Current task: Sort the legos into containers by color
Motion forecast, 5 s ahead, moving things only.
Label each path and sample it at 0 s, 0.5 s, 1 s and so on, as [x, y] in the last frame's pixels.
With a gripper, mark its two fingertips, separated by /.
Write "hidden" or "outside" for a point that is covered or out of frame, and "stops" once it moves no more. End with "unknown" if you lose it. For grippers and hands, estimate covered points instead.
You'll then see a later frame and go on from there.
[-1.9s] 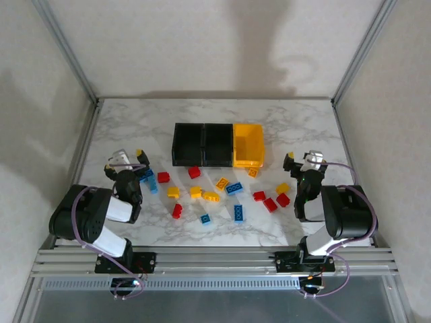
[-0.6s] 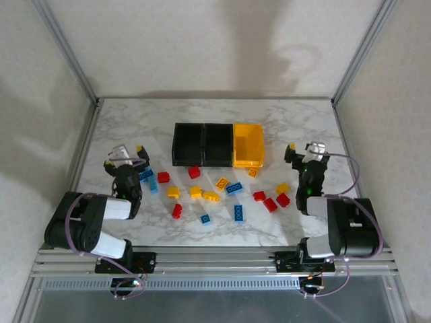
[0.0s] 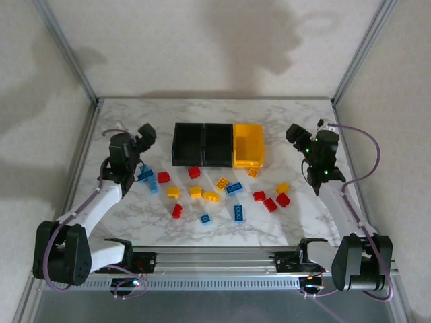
yellow square lego brick: [283, 188] [283, 188] [283, 188] [281, 190] [281, 188] [281, 188] [281, 188] [280, 188] hidden hidden [249, 147]
robot's left gripper: [130, 139]/[147, 127] [182, 164]/[197, 161] [192, 175]/[207, 174] [192, 179]/[207, 178] [188, 175]/[204, 173] [187, 175]/[203, 172] [188, 176]/[204, 173] [188, 176]/[203, 173] [188, 175]/[203, 171] [184, 175]/[199, 170] [180, 176]/[196, 171]
robot's right gripper: [293, 127]/[306, 135] [285, 161]/[300, 170] [280, 181]/[294, 189] [281, 184]/[289, 189] [270, 151]/[277, 155] [272, 170]/[284, 176] [277, 186]/[287, 190] [277, 176]/[283, 178] [257, 146]/[263, 148] [247, 146]/[253, 147] [243, 142]/[252, 144]

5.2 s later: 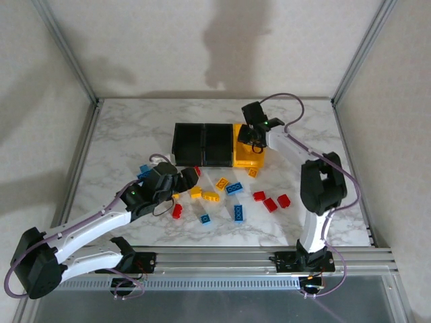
red narrow lego brick: [177, 211] [177, 211] [177, 211] [181, 206] [192, 193] [202, 180] [212, 167] [222, 153] [226, 153] stops
robot's left gripper: [178, 178]/[193, 173] [171, 184]/[186, 179] [167, 198]/[179, 195] [170, 205]/[182, 204] [174, 208]/[179, 207] [197, 176]/[202, 176] [219, 150]/[224, 150] [219, 148]/[223, 148] [216, 147]/[225, 147] [208, 140]/[218, 139] [187, 165]/[198, 164]
robot's right gripper: [244, 137]/[253, 140] [240, 151]/[250, 153] [228, 186]/[237, 184] [219, 205]/[227, 202] [219, 205]/[227, 202] [228, 190]/[238, 188] [240, 185]/[250, 185] [245, 183]/[255, 184] [246, 183]/[257, 185] [243, 181]/[255, 183] [236, 180]/[248, 181]

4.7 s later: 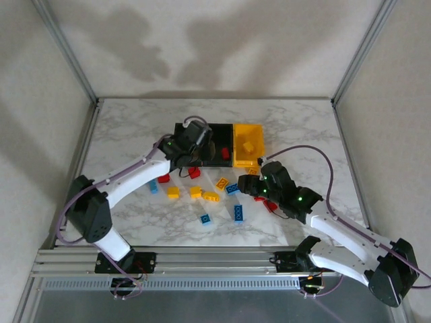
small blue square lego brick: [205, 219] [205, 219] [205, 219] [205, 219] hidden hidden hidden hidden hidden [191, 149] [191, 149]
robot's left gripper: [199, 149]/[210, 148] [182, 172]/[193, 170] [180, 185]/[192, 182] [192, 208]/[209, 206] [196, 217]/[213, 215] [203, 216]/[209, 216] [195, 179]/[200, 178] [183, 142]/[188, 140] [188, 143]/[193, 142] [185, 144]/[195, 142] [181, 136]/[194, 133]
robot's right gripper: [241, 180]/[253, 181] [235, 182]/[248, 182] [233, 196]/[247, 196] [237, 198]/[251, 199] [239, 208]/[251, 208] [238, 210]/[250, 210] [229, 203]/[241, 202] [219, 187]/[231, 187] [219, 184]/[231, 184] [221, 183]/[233, 183] [230, 181]/[244, 183]

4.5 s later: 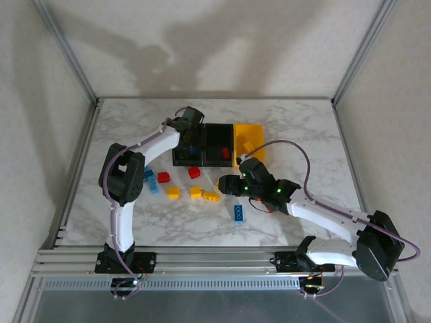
robot's left gripper: [185, 144]/[195, 142] [181, 136]/[194, 133] [185, 156]/[199, 153] [178, 176]/[197, 171] [182, 178]/[201, 174] [187, 176]/[203, 173] [189, 173]/[198, 171] [186, 172]/[195, 170] [194, 161]/[203, 160] [211, 154]/[220, 153] [216, 151]/[224, 150]
robot's right gripper: [221, 183]/[233, 183] [229, 181]/[244, 183] [251, 180]/[267, 184] [250, 182]/[265, 186] [250, 183]/[264, 188] [250, 183]/[264, 188] [249, 183]/[263, 188] [248, 182]/[263, 187] [246, 180]/[260, 184] [242, 177]/[255, 180] [243, 177]/[256, 181]

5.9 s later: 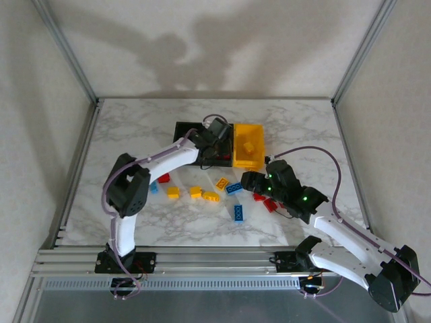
robot's left gripper: [212, 148]/[226, 147] [198, 155]/[213, 153] [185, 179]/[200, 176] [181, 190]/[196, 186] [183, 192]/[200, 188] [191, 191]/[200, 189] [198, 179]/[206, 177] [229, 158]/[237, 158] [246, 149]/[254, 149] [246, 152]/[257, 153] [244, 150]/[258, 151]
robot's right gripper: [244, 178]/[257, 181] [243, 180]/[257, 183] [237, 190]/[251, 192] [234, 194]/[248, 195] [236, 196]/[250, 198] [238, 197]/[252, 199] [242, 190]/[256, 193] [259, 182]/[272, 188] [264, 184]/[277, 191] [268, 185]/[281, 193] [267, 187]/[280, 194]

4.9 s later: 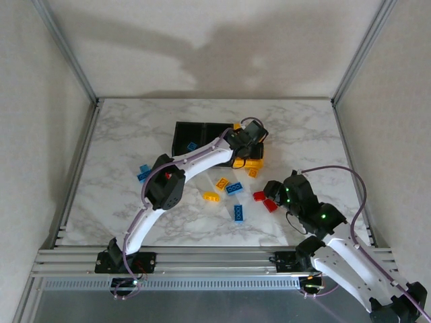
yellow square lego brick: [253, 172] [253, 172] hidden hidden hidden hidden hidden hidden hidden [242, 150] [242, 150]
robot's left gripper: [246, 151]/[259, 152] [223, 153]/[238, 153] [200, 174]/[216, 173] [199, 174]/[214, 172] [197, 174]/[212, 173] [195, 176]/[209, 172] [193, 177]/[206, 173] [194, 177]/[207, 173] [192, 178]/[206, 174] [173, 186]/[189, 182] [167, 190]/[184, 187]
robot's right gripper: [269, 187]/[281, 194] [259, 180]/[273, 186] [250, 175]/[264, 179] [247, 171]/[260, 175] [250, 173]/[257, 175] [243, 157]/[250, 159] [239, 142]/[246, 144] [239, 139]/[247, 142] [239, 138]/[249, 142] [230, 155]/[243, 155] [229, 186]/[241, 184]

